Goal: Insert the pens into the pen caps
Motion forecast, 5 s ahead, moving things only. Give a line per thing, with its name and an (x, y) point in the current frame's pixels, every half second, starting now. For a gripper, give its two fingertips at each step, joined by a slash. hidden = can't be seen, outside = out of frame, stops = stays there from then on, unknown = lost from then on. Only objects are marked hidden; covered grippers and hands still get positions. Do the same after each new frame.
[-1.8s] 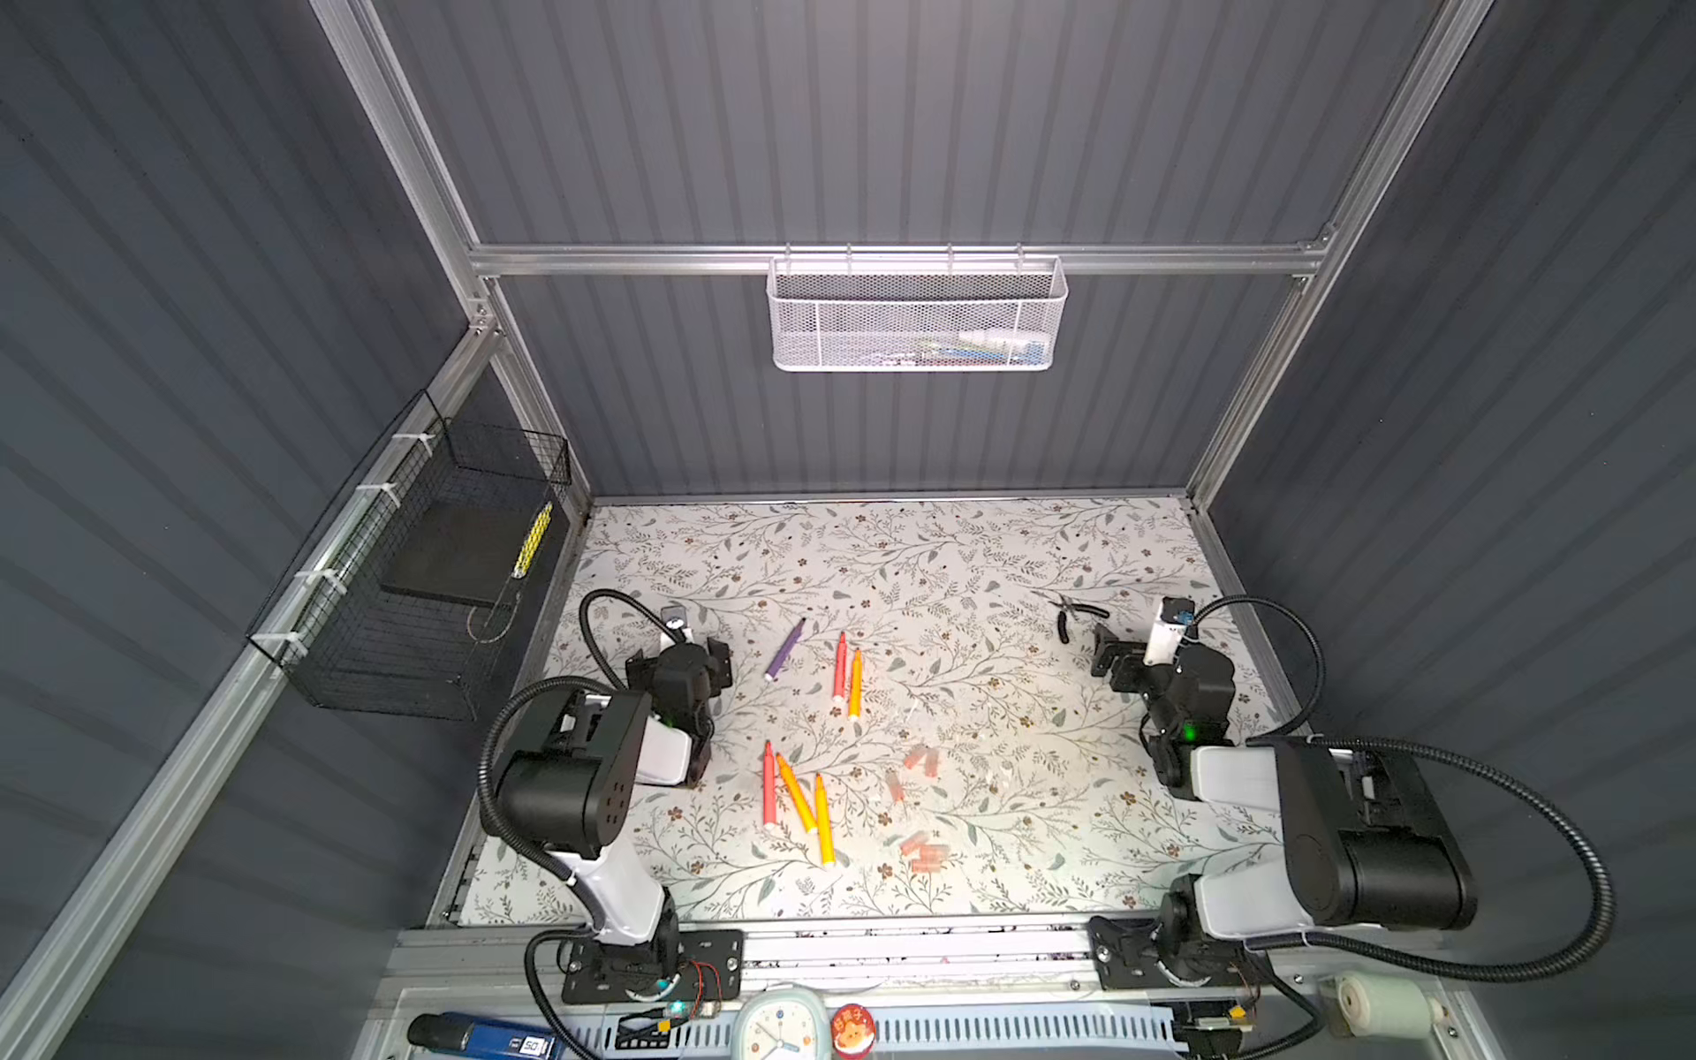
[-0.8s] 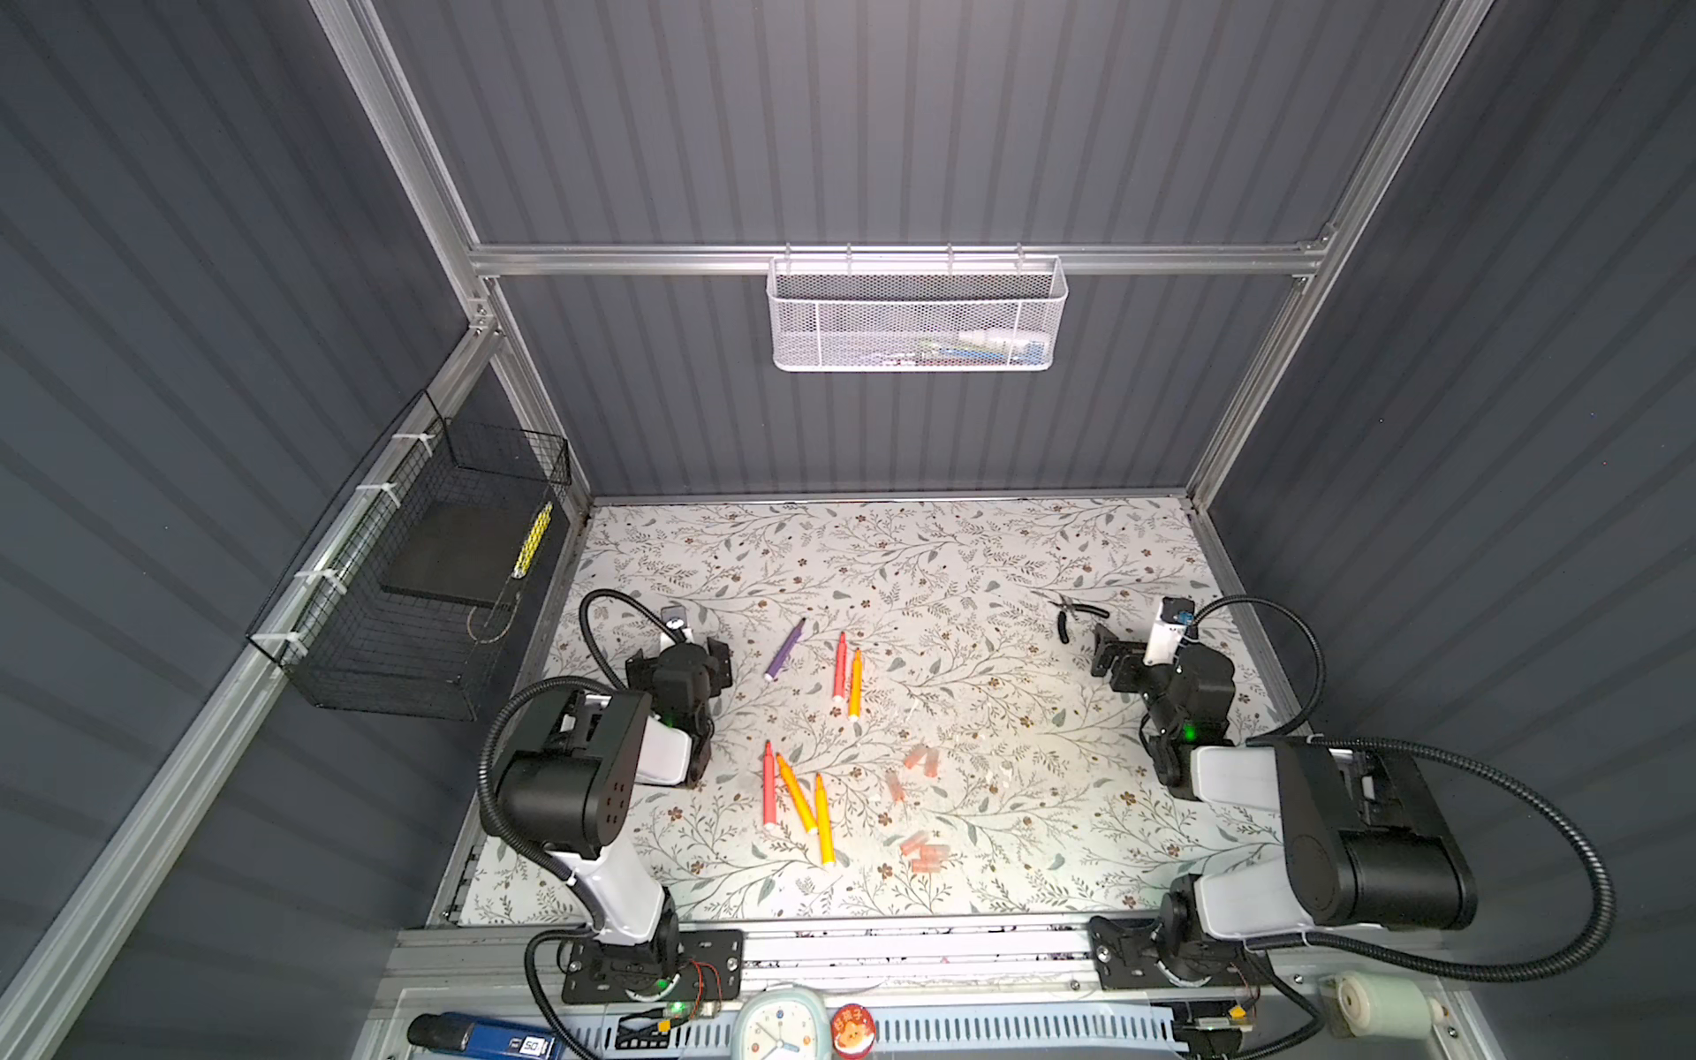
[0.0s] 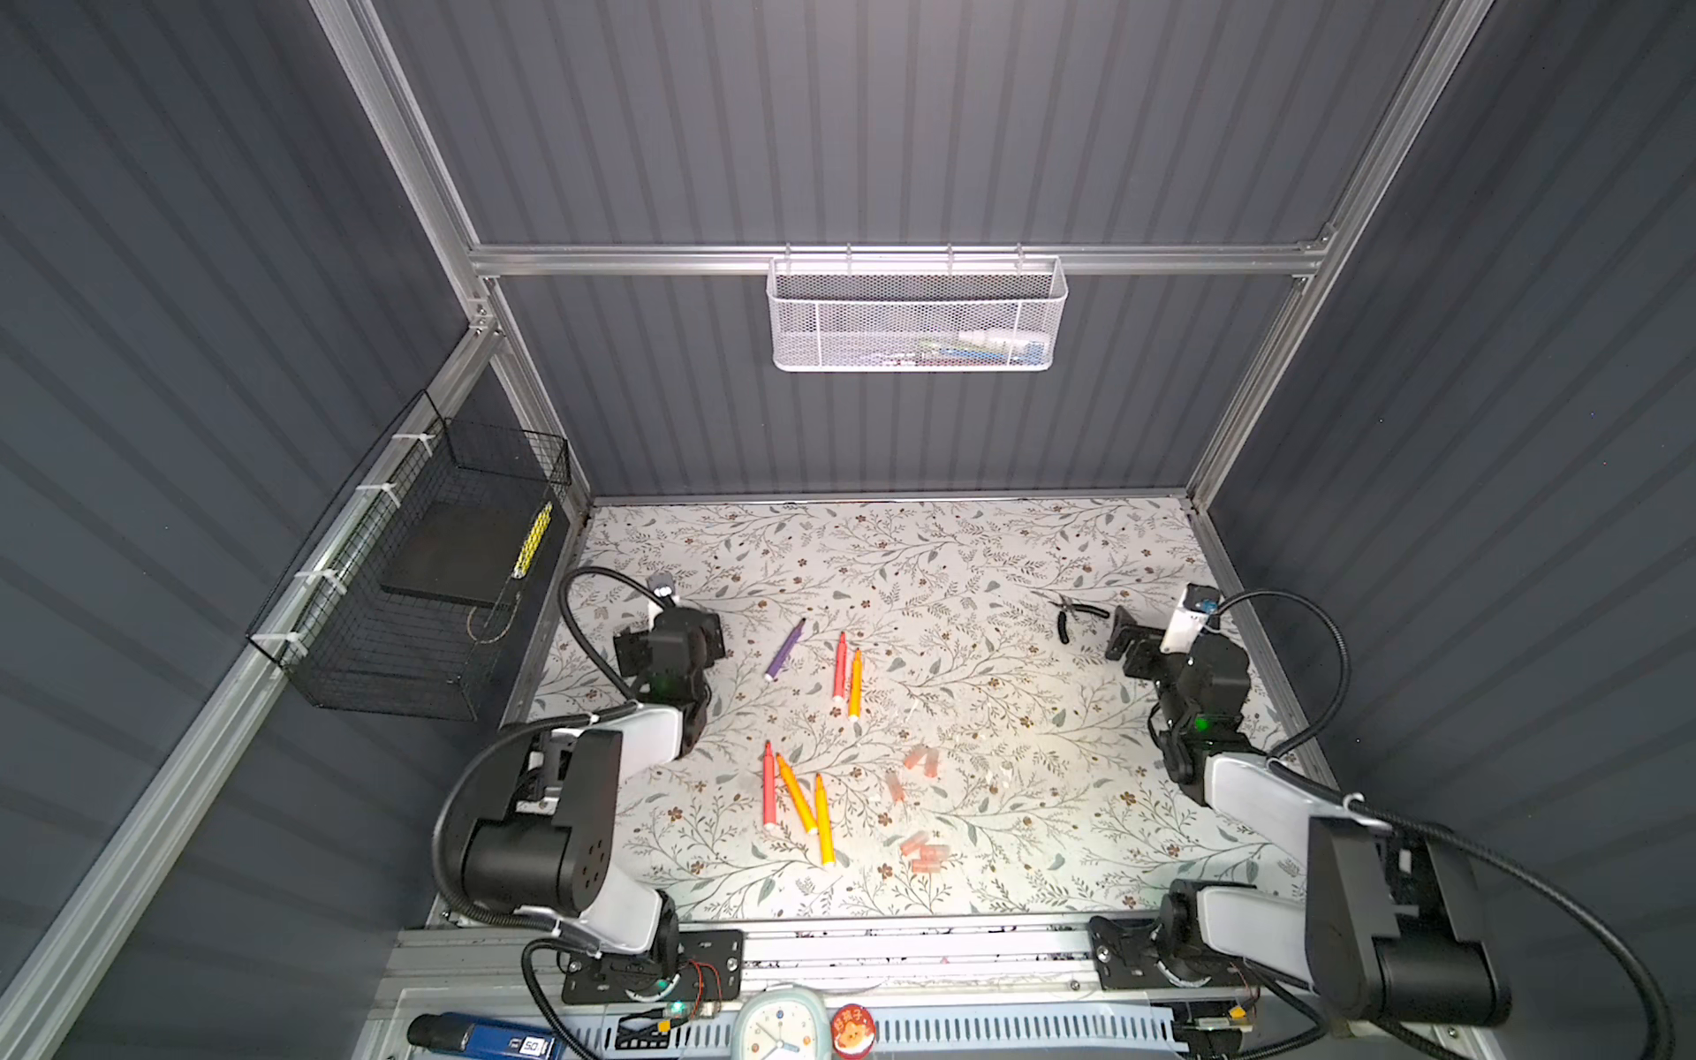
robot's left gripper: (631, 632)/(695, 618) (610, 616)/(677, 586) (642, 643)/(706, 614) (638, 666)/(700, 632) (675, 673)/(724, 648) (830, 704)/(868, 702) (850, 697)/(880, 697) (845, 697)/(875, 699) (846, 698)/(871, 699) stops
robot's right gripper: (1117, 611)/(1184, 621) (1142, 575)/(1192, 598) (1103, 628)/(1146, 642) (1121, 628)/(1161, 653) (1132, 644)/(1181, 681) (1131, 653)/(1178, 689) (1123, 657)/(1168, 687) stops

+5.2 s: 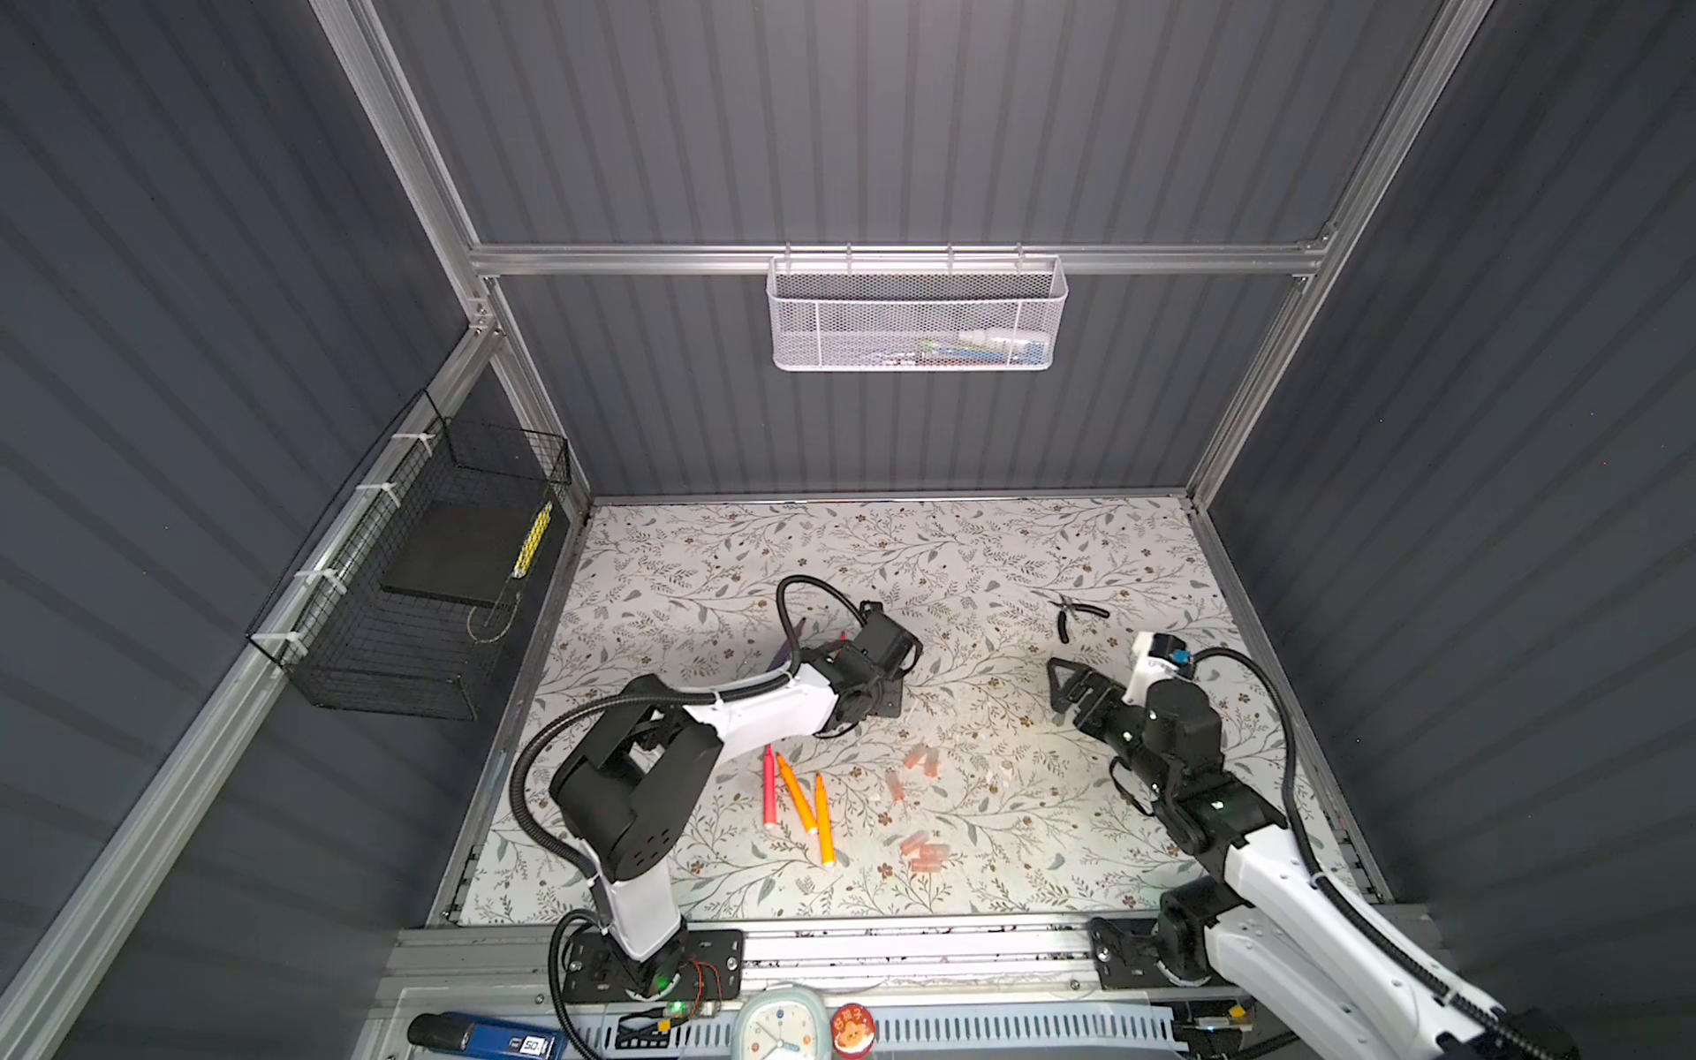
orange pen: hidden (918, 665) (930, 666) (928, 680) (898, 666) (868, 652) (840, 638) (835, 626) (846, 639) (832, 634) (827, 634)
robot's left gripper: (872, 688)/(881, 689) (909, 687)/(917, 689) (924, 687)/(931, 690) (925, 697)/(932, 700) (920, 694)/(937, 702) (926, 697)/(933, 700) (841, 657)/(850, 658) (835, 638)/(845, 641) (855, 656)/(864, 659) (831, 652)/(841, 654) (829, 657)/(839, 659)
robot's right gripper: (1053, 662)/(1099, 687) (948, 643)/(977, 656) (927, 650)/(949, 661) (926, 647)/(932, 650) (921, 649)/(927, 652) (915, 648)/(928, 655) (940, 641)/(970, 654) (932, 672)/(966, 674) (949, 724)/(971, 724) (940, 769)/(957, 768) (923, 761)/(945, 760)

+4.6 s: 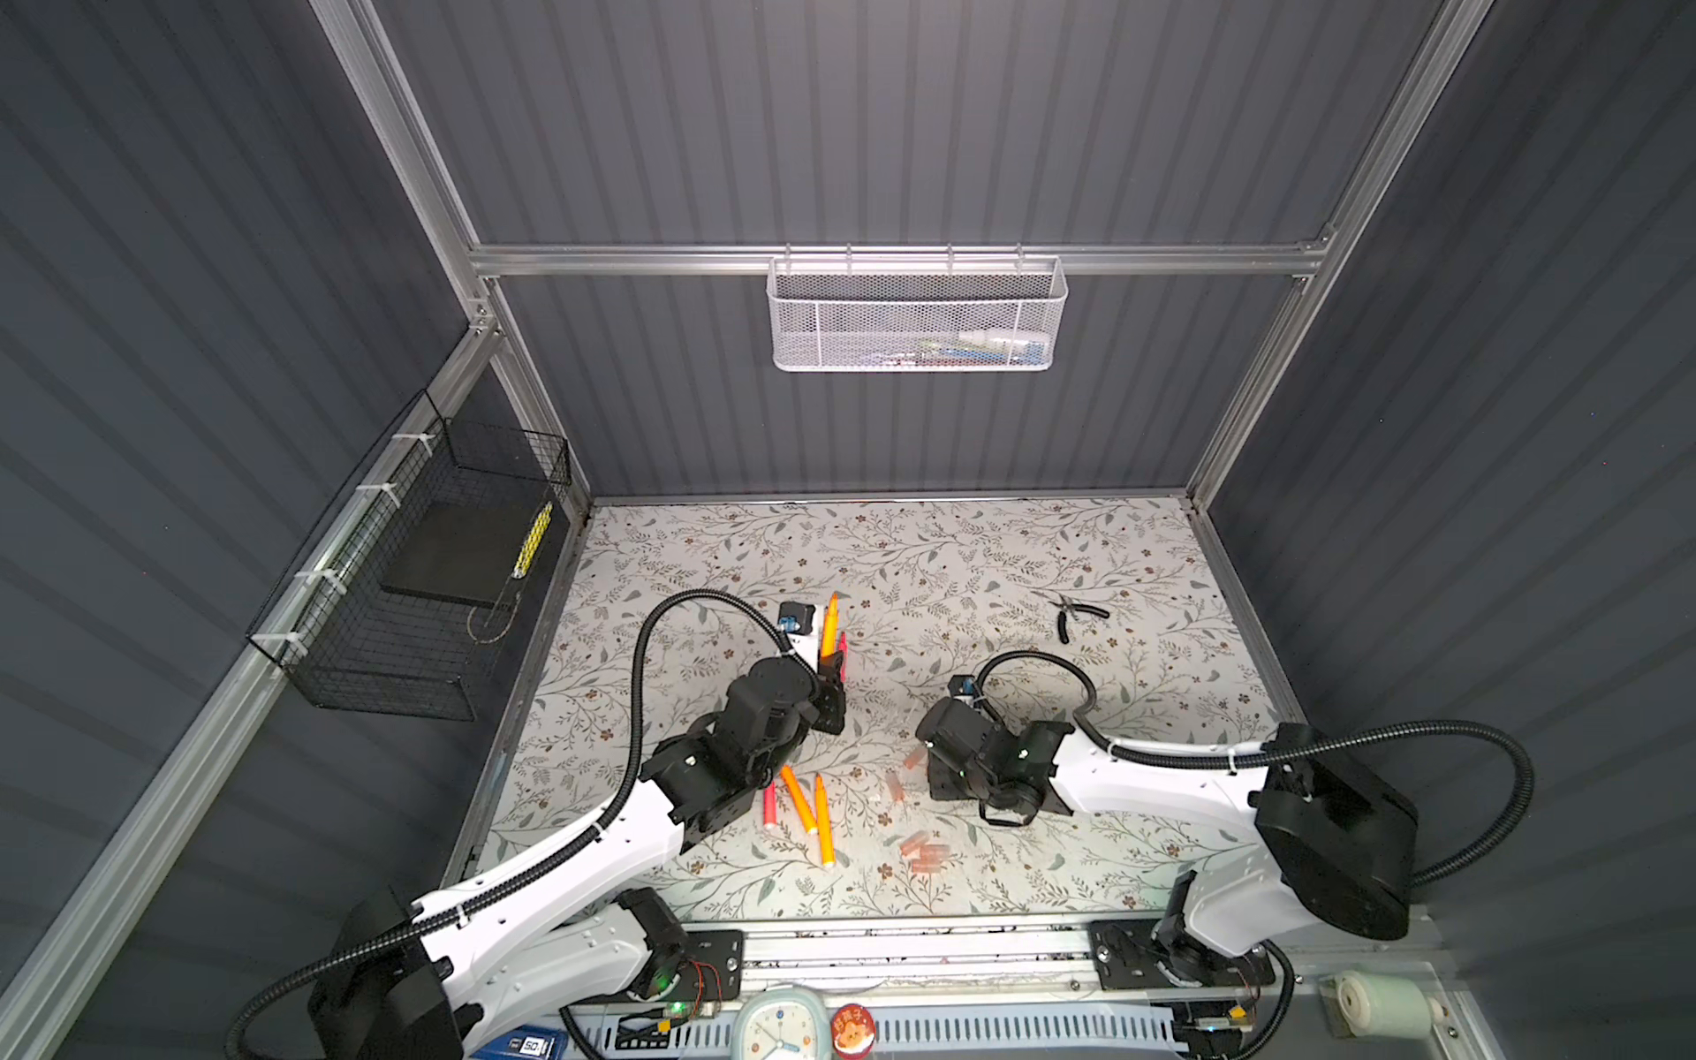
orange pen: (830, 633) (827, 634) (824, 635) (822, 637) (822, 641) (911, 671) (925, 675) (934, 677) stops
robot's left gripper: (831, 654)/(840, 656) (827, 657)/(837, 659) (825, 655)/(834, 657) (824, 655)/(834, 657) (822, 661)/(832, 662) (923, 692)/(929, 696) (947, 696)/(953, 700) stops
robot's right gripper: (935, 767)/(953, 766) (920, 759)/(942, 757) (931, 758)/(951, 756) (933, 753)/(944, 752) (961, 725)/(971, 726) (994, 648)/(1000, 650) (982, 616)/(986, 617) (970, 599)/(974, 600) (956, 602)/(960, 604) (948, 616)/(951, 617) (946, 637)/(950, 637)

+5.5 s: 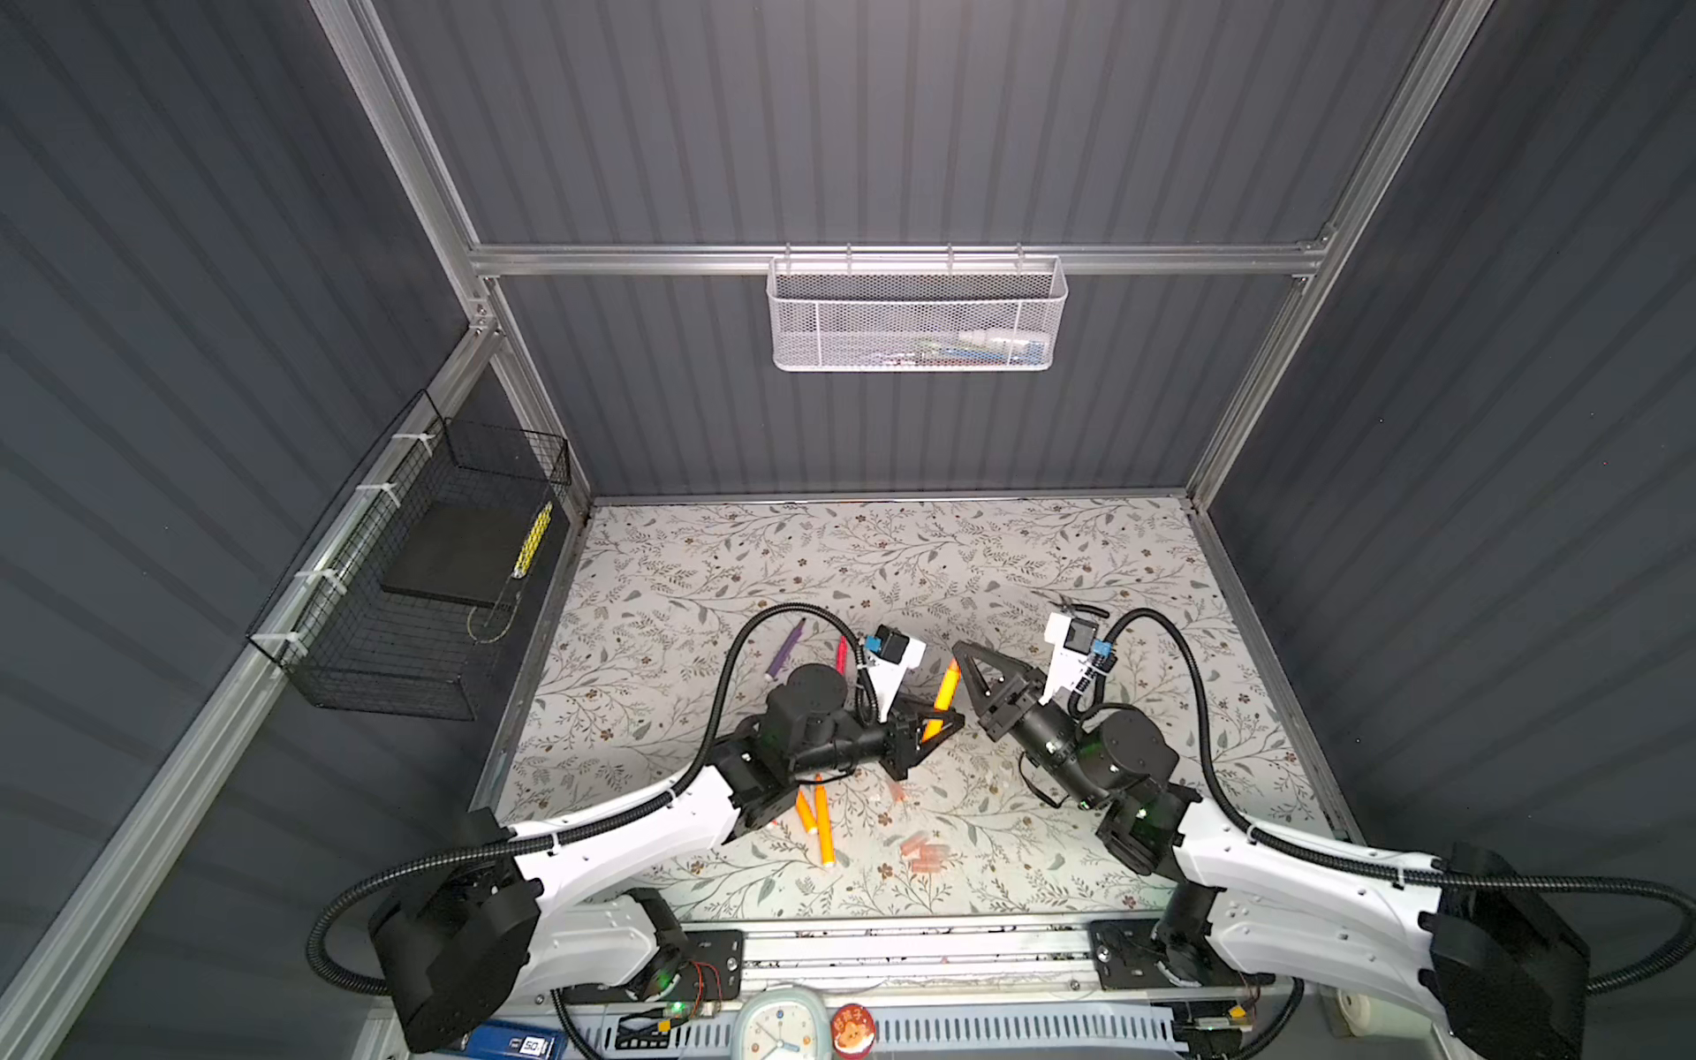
orange pen: (943, 697) (943, 697) (945, 687) (946, 682) (946, 685) (946, 684) (938, 674) (922, 662) (893, 644) (876, 634) (896, 644)
translucent pink pen cap: hidden hidden hidden (959, 642) (959, 648) (962, 647) (957, 638) (939, 628) (905, 612) (884, 603) (904, 615)
robot's left gripper: (955, 712)/(961, 717) (955, 713)/(961, 718) (960, 698)/(965, 703) (961, 698)/(966, 704) (959, 703)/(964, 709) (955, 702)/(961, 708) (949, 682)/(954, 687) (925, 669)/(931, 675) (912, 676)/(918, 682) (871, 659)/(878, 661) (925, 664)/(934, 667)
robot's right gripper: (953, 649)/(957, 648) (952, 649)/(957, 647) (937, 680)/(955, 669) (972, 643)/(994, 634) (943, 619)/(957, 617) (947, 623)/(951, 622) (951, 613)/(955, 612) (930, 607)/(934, 607) (926, 615)/(931, 616) (1005, 633)/(1049, 645) (1121, 637)/(1187, 671)

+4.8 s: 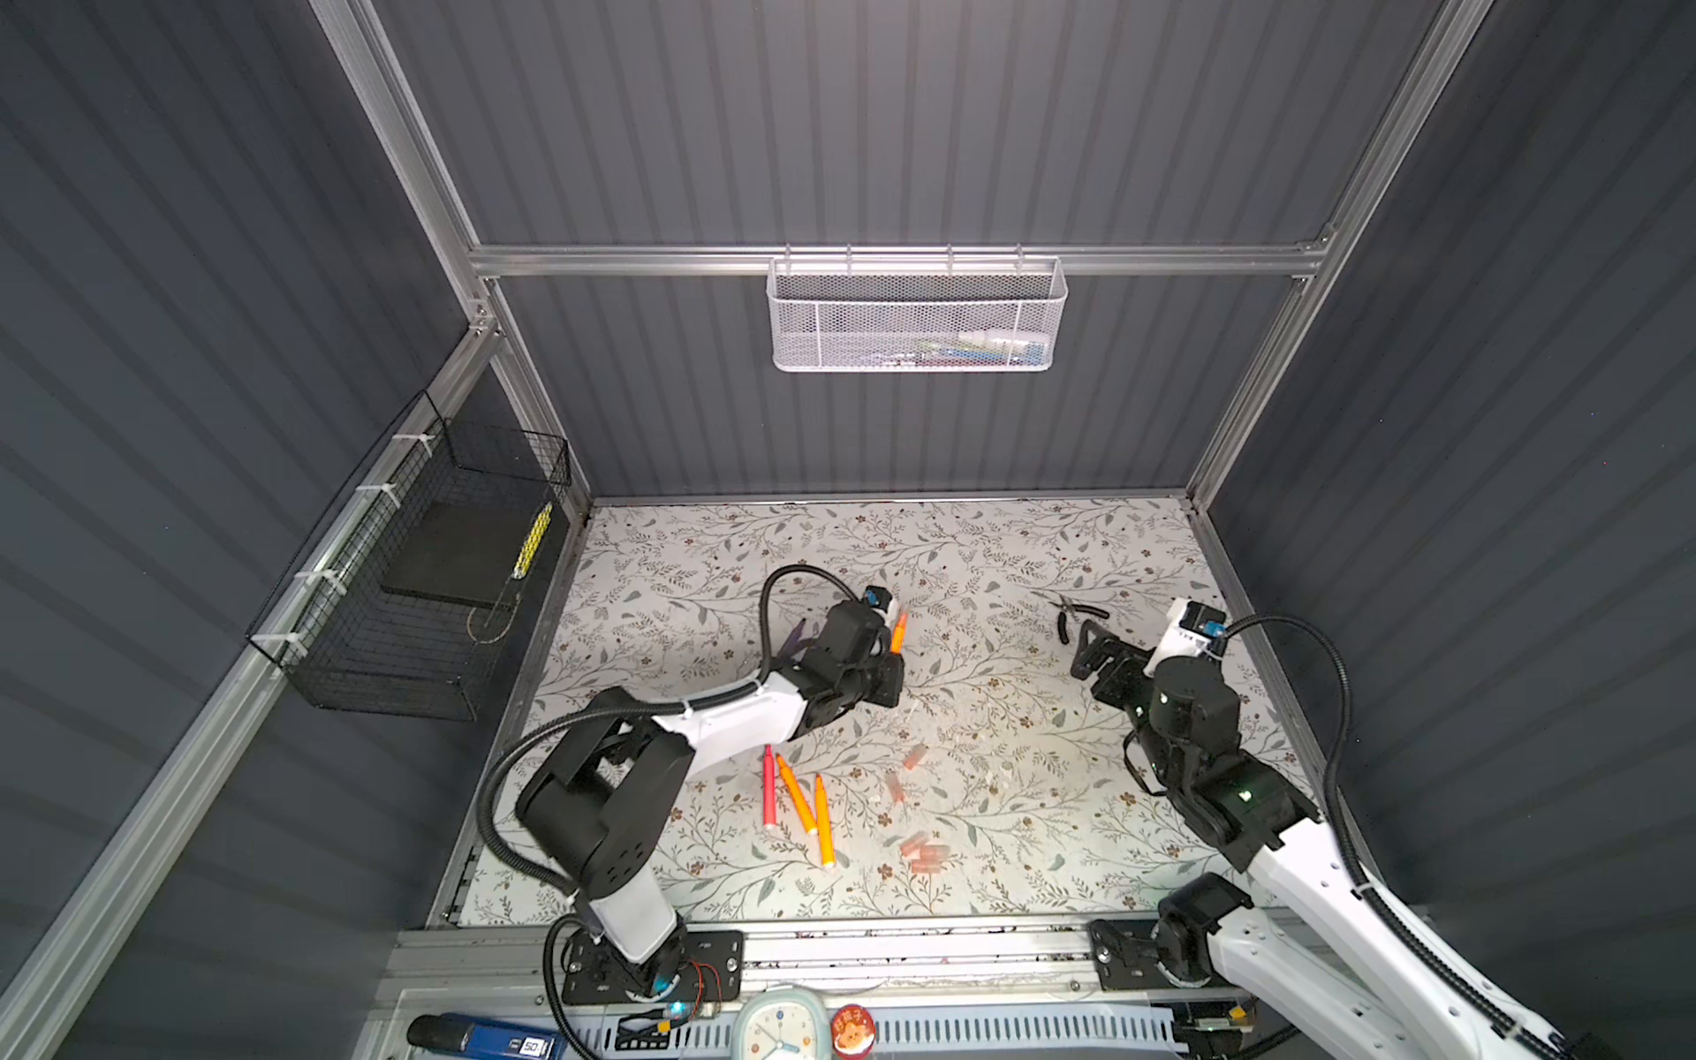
orange pen: (896, 644) hidden hidden (943, 660) stops
pink pen: hidden hidden hidden hidden hidden hidden hidden hidden hidden (859, 647) (896, 658)
translucent pink pen cap: (904, 615) hidden hidden hidden hidden (951, 631) stops
robot's left gripper: (895, 666)/(903, 668) (926, 668)/(934, 670) (936, 661)/(949, 665) (941, 659)/(956, 663) (909, 643)/(941, 652) (831, 658)/(864, 664) (825, 684)/(854, 689) (837, 684)/(854, 686) (843, 682)/(850, 683) (850, 676)/(857, 678) (885, 693)/(891, 695)
robot's right gripper: (1085, 623)/(1148, 649) (1127, 650)/(1192, 685) (1128, 651)/(1191, 686) (1129, 649)/(1192, 684) (1128, 648)/(1191, 684) (1130, 653)/(1192, 688) (1129, 656)/(1191, 690) (1129, 655)/(1191, 689) (1131, 655)/(1192, 688) (1119, 656)/(1180, 687) (975, 677)/(1018, 686)

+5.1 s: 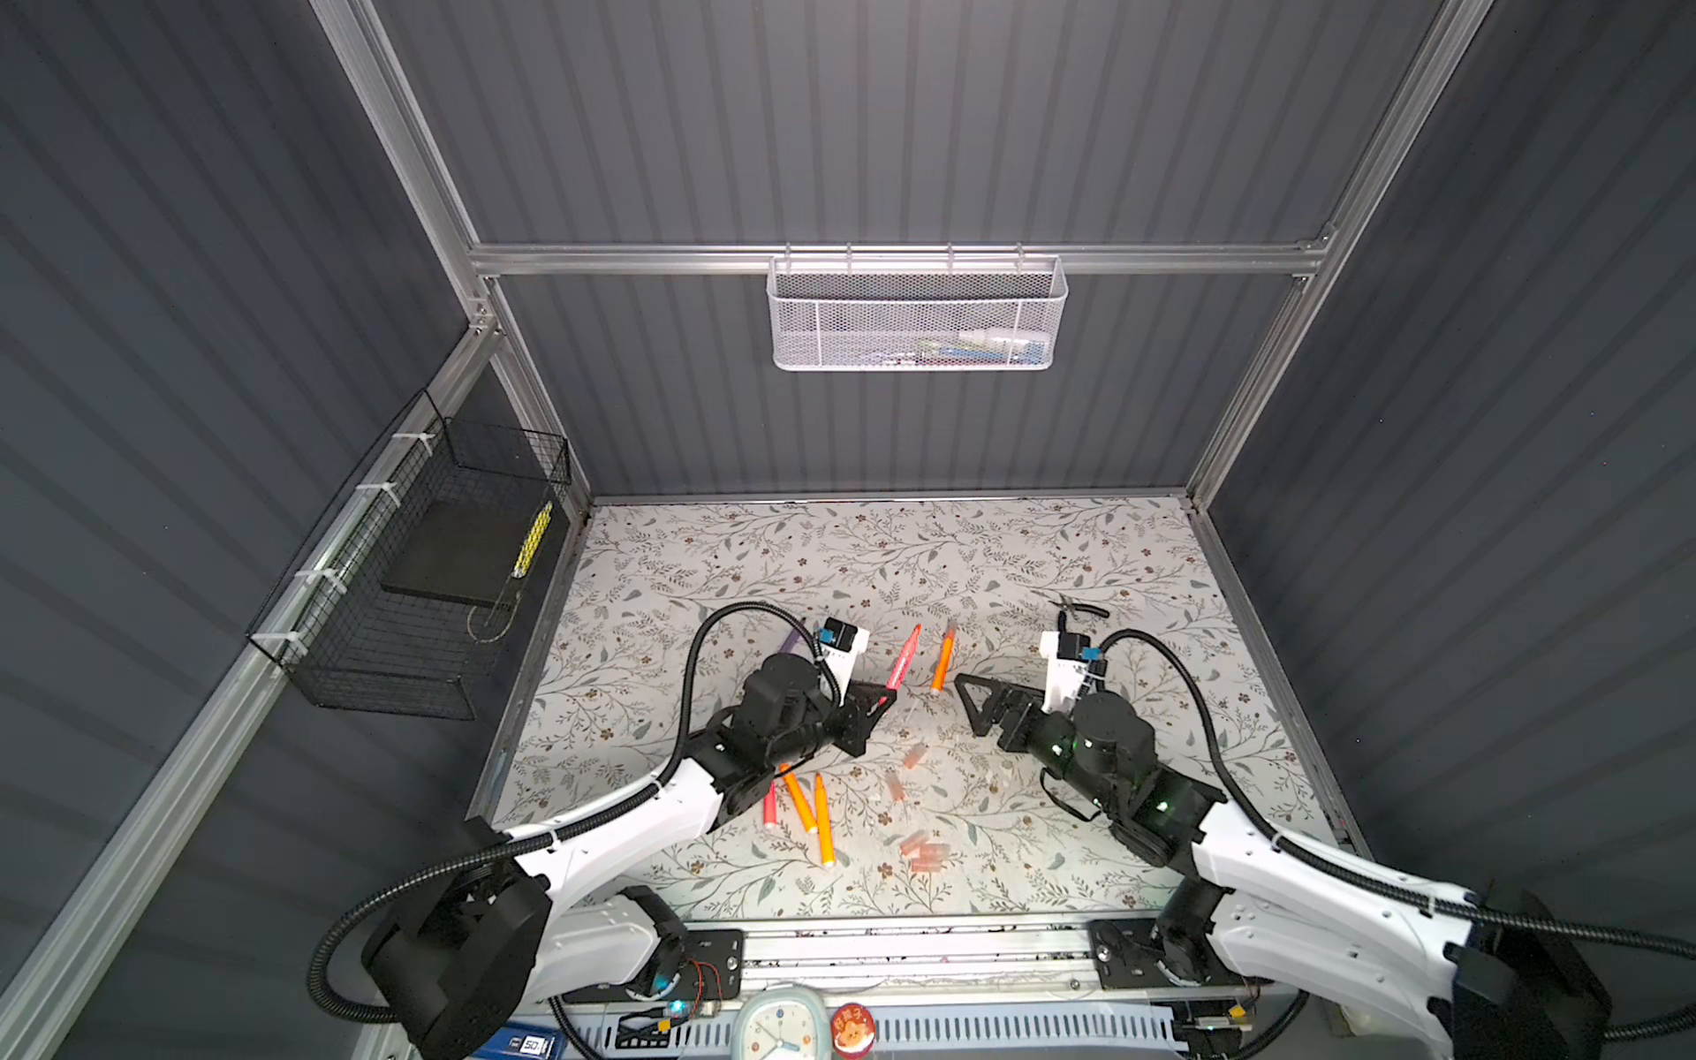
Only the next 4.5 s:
pink pen: (901, 660) (917, 677) (915, 686) (915, 681) (905, 685) (886, 680) (825, 660) (803, 658) stops
robot's left gripper: (889, 694)/(894, 697) (903, 705)/(909, 709) (904, 706)/(909, 709) (903, 707)/(913, 714) (908, 701)/(920, 709) (909, 699)/(916, 704) (829, 669)/(836, 669) (808, 682)/(816, 682) stops
robot's right gripper: (959, 677)/(999, 685) (911, 658)/(938, 663) (908, 656)/(921, 660) (907, 659)/(913, 660) (894, 668)/(900, 669) (898, 665)/(904, 666) (912, 667)/(935, 672) (916, 751)/(946, 753) (895, 755)/(925, 757) (886, 747)/(912, 748)

